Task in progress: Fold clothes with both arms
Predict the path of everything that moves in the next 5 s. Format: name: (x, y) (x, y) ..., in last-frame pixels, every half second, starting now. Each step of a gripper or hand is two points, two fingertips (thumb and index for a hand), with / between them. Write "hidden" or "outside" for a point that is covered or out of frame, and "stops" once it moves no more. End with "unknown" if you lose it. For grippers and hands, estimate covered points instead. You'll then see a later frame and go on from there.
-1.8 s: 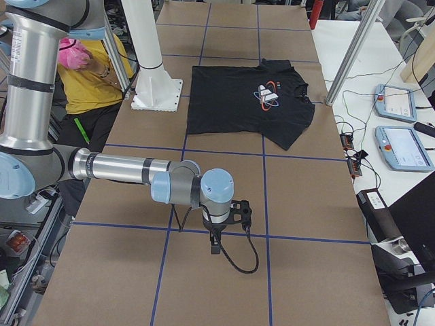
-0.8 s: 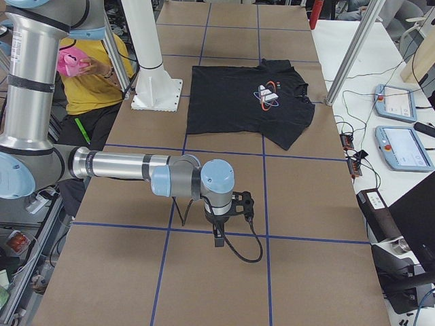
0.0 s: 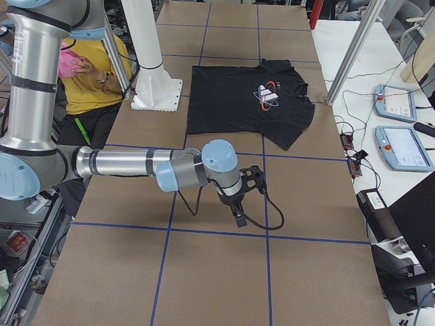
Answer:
pink plush toy: (67, 63) (69, 72) (67, 74) (66, 76) (64, 78) stops
hand on the left: outside outside outside outside (27, 45)/(19, 48) (26, 47)/(18, 49) (25, 49)/(17, 51) (30, 28)/(23, 30) (38, 23)/(35, 23) (45, 19)/(48, 17) (50, 16)/(54, 13)
hand on the right: (80, 58)/(72, 62) (84, 68)/(76, 74) (83, 69)/(76, 75) stops
robot's left gripper: outside outside outside/(266, 6) (273, 5)/(265, 11) stops
robot's right gripper: (234, 201)/(241, 223) (252, 190)/(261, 213) (271, 165)/(281, 184) (284, 138)/(289, 155) (287, 135)/(290, 150) (284, 139)/(286, 152) (285, 141)/(286, 150) (286, 145)/(287, 148) (287, 145)/(287, 145) (289, 135)/(289, 135) (292, 115)/(292, 115)

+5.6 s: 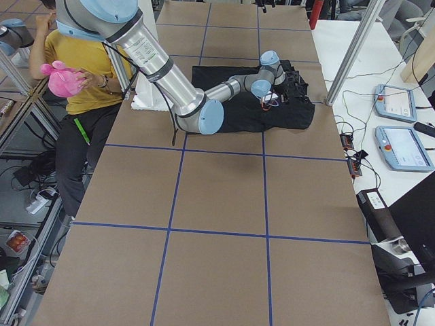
hand on the left: (50, 15)/(54, 12) (50, 17)/(55, 15) (50, 20)/(55, 18) (52, 22)/(56, 21) (54, 26)/(58, 23) (54, 29)/(58, 26) (41, 39)/(38, 39) (27, 48)/(19, 52) (30, 50)/(20, 54) (37, 46)/(27, 49) (38, 42)/(28, 44)
robot's left gripper: (273, 8)/(264, 13) (273, 9)/(265, 14) (279, 14)/(271, 19) (289, 28)/(283, 33) (293, 42)/(288, 49) (292, 52)/(289, 59) (289, 57)/(289, 62) stops
robot's right gripper: (287, 103)/(287, 103) (285, 103)/(284, 105) (286, 97)/(285, 108) (292, 107)/(292, 120) (283, 132)/(287, 147) (278, 140)/(282, 155) stops

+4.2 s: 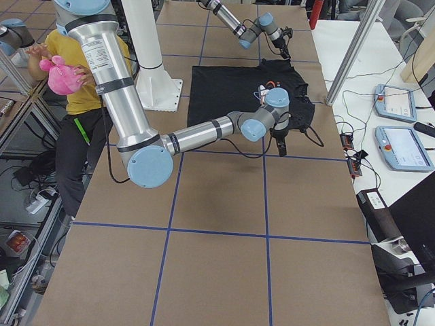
hand on the left: (36, 48)/(26, 52) (37, 44)/(28, 47) (38, 41)/(29, 42) (40, 35)/(31, 35) (43, 26)/(37, 25) (45, 19)/(42, 16) (43, 27)/(38, 27) (40, 36)/(34, 38) (37, 43)/(30, 47) (35, 43)/(27, 47) (33, 46)/(25, 50)
robot's left gripper: (289, 59)/(288, 62) (289, 60)/(289, 61) (291, 59)/(291, 59) (292, 57)/(292, 57) (287, 50)/(287, 50) (283, 54)/(283, 54) (284, 73)/(284, 73) (285, 78)/(285, 78) (283, 71)/(283, 76) (269, 57)/(267, 61) (250, 49)/(247, 52)
robot's right gripper: (278, 140)/(282, 155) (278, 139)/(282, 155) (278, 139)/(282, 155) (278, 139)/(282, 155) (278, 139)/(282, 155) (278, 139)/(282, 155) (278, 139)/(282, 155) (278, 139)/(282, 155) (279, 138)/(282, 153) (273, 127)/(274, 142) (247, 111)/(246, 127)

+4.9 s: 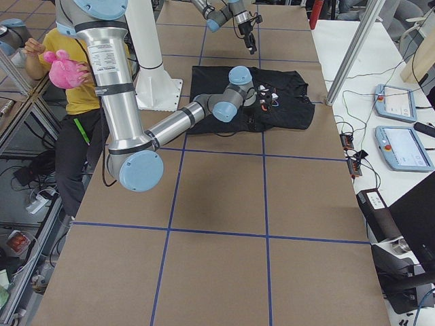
pink plush toy: (66, 71) (66, 71) (66, 72) (67, 72) (68, 69) (70, 67) (72, 68) (74, 70) (76, 69) (79, 66) (84, 64)
hand on the left: (33, 46)/(25, 50) (34, 47)/(27, 51) (35, 48)/(29, 53) (38, 50)/(32, 54) (46, 54)/(41, 54) (54, 58)/(50, 54) (58, 61)/(59, 62) (60, 64)/(66, 71) (64, 64)/(70, 65) (71, 61)/(78, 59) (83, 54)/(92, 57)
hand on the right: (84, 62)/(77, 67) (84, 63)/(77, 67) (84, 63)/(77, 68) (84, 64)/(77, 69) (86, 66)/(78, 72) (88, 68)/(79, 75) (89, 69)/(80, 74) (89, 68)/(81, 71) (87, 69)/(79, 73) (85, 70)/(77, 74) (84, 73)/(75, 75)
robot's left gripper: (254, 52)/(252, 55) (231, 47)/(229, 51) (207, 55)/(205, 59) (194, 60)/(193, 63) (192, 64)/(191, 68) stops
robot's right gripper: (253, 114)/(253, 130) (221, 108)/(220, 123) (200, 110)/(198, 124) (194, 109)/(192, 124) stops

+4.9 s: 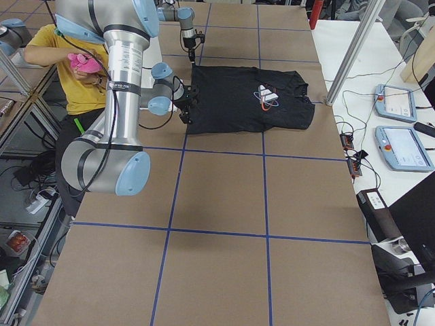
black printed T-shirt: (249, 100) (249, 100) (249, 100) (249, 100) (249, 100) (249, 100) (249, 100) (249, 100) (249, 100) (242, 98) (229, 95)
pink plush toy: (84, 63) (85, 70) (86, 76) (86, 84) (82, 97) (78, 109) (77, 111) (78, 114) (81, 119) (86, 123) (92, 125)
hand on the left: (83, 52)/(92, 56) (84, 59)/(93, 61) (86, 66)/(94, 67) (85, 75)/(93, 75) (80, 88)/(87, 89) (74, 100)/(81, 102) (73, 103)/(79, 105) (72, 104)/(77, 108) (72, 107)/(76, 114) outside outside
hand on the right: (83, 72)/(74, 73) (89, 77)/(81, 80) (95, 82)/(87, 87) (99, 88)/(91, 94) (97, 96)/(90, 103) (95, 104)/(89, 111) (94, 105)/(88, 113) (95, 106)/(89, 114) (95, 109)/(89, 116) (98, 111)/(92, 118) (102, 112)/(97, 119)
robot's left gripper: (194, 67)/(194, 67) (194, 67)/(194, 67) (194, 66)/(194, 66) (193, 66)/(193, 66) (193, 66)/(193, 66) (193, 66)/(193, 66) (193, 66)/(193, 66) (193, 66)/(193, 66) (193, 66)/(193, 66) (193, 63)/(193, 63) (188, 49)/(188, 49)
robot's right gripper: (193, 109)/(192, 123) (191, 112)/(188, 126) (186, 120)/(184, 132) (186, 125)/(185, 134) (188, 127)/(188, 134) (189, 130)/(188, 135) (189, 131)/(188, 134) (189, 131)/(189, 134) (190, 132)/(190, 134) (191, 127)/(191, 128) (181, 115)/(181, 115)

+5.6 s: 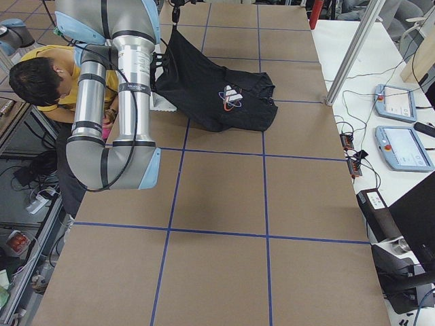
black printed T-shirt: (213, 91) (221, 93) (229, 95) (236, 97) (238, 97) (241, 98) (246, 98) (248, 98) (249, 97) (251, 96) (253, 96)
pink plush toy: (99, 128) (96, 130) (93, 132) (91, 134) (92, 135) (95, 133) (99, 130) stops
hand on the left: outside outside outside (82, 123)/(86, 129) (82, 125)/(86, 130) (86, 122)/(90, 127) (94, 117)/(97, 122) (95, 116)/(98, 122) (94, 118)/(97, 123) (92, 119)/(95, 125) (90, 121)/(92, 127)
hand on the right: (107, 114)/(103, 121) (103, 115)/(98, 122) (99, 117)/(93, 123) (96, 118)/(90, 124) (96, 119)/(90, 124) (100, 117)/(95, 122) (106, 115)/(103, 121) (107, 115)/(105, 121) (106, 115)/(104, 121) (104, 115)/(100, 121) (99, 115)/(93, 119)
robot's left gripper: (174, 31)/(174, 31) (186, 34)/(186, 34) (219, 42)/(219, 42) (242, 46)/(242, 46) (253, 51)/(253, 52) (260, 57)/(260, 57) (266, 63)/(266, 63) (269, 62)/(269, 62) (274, 57)/(274, 57) stops
robot's right gripper: (155, 91)/(155, 92) (168, 89)/(168, 90) (194, 92)/(193, 92) (218, 93)/(217, 93) (242, 93)/(242, 93) (263, 97)/(263, 97) (277, 108)/(277, 108) (279, 114)/(279, 114) (279, 115)/(279, 115) (279, 117)/(279, 118) (277, 119)/(277, 120)

